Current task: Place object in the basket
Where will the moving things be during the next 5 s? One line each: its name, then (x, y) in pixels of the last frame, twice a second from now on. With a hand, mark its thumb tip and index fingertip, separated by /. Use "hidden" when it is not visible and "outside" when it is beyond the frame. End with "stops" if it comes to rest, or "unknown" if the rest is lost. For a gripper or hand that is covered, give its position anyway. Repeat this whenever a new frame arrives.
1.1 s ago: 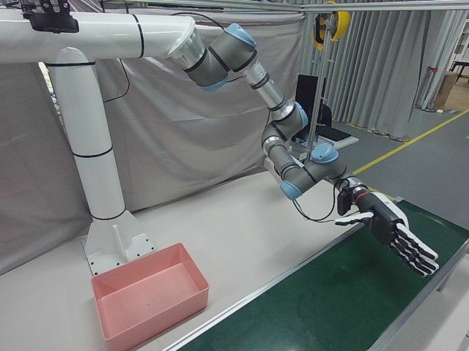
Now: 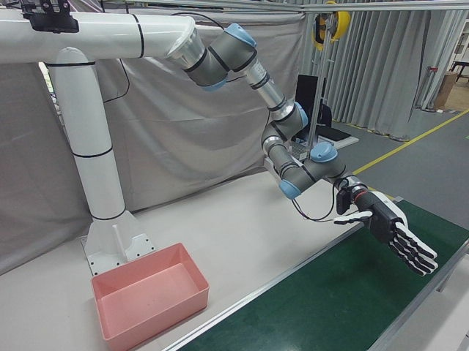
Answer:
yellow-capped drink bottle: hidden hidden hidden hidden hidden hidden hidden (240, 346) (260, 333) (280, 318) (300, 301)
five-fingered robot hand: (335, 221)/(436, 256) (333, 225)/(434, 263) (332, 230)/(432, 269) (330, 233)/(430, 274) (329, 235)/(428, 276) (328, 236)/(427, 278) (327, 241)/(427, 279) (326, 247)/(427, 280) (308, 258)/(404, 303) (296, 262)/(383, 316) (290, 260)/(365, 321)

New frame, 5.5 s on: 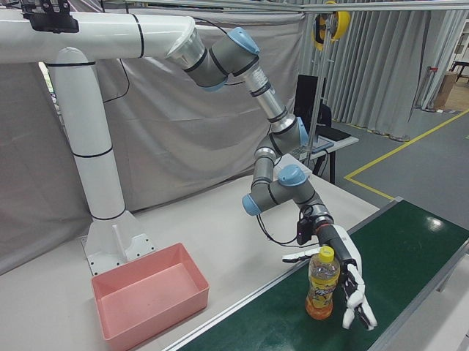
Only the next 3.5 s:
yellow-capped drink bottle: (322, 284) (308, 271) (293, 258) (260, 248) (193, 245) (164, 245) (157, 248) (151, 252)
five-fingered robot hand: (283, 259)/(346, 326) (276, 252)/(320, 296) (270, 246)/(294, 267) (242, 239)/(252, 247) (175, 234)/(177, 247) (146, 234)/(144, 249) (137, 228)/(135, 261) (130, 219)/(128, 277)

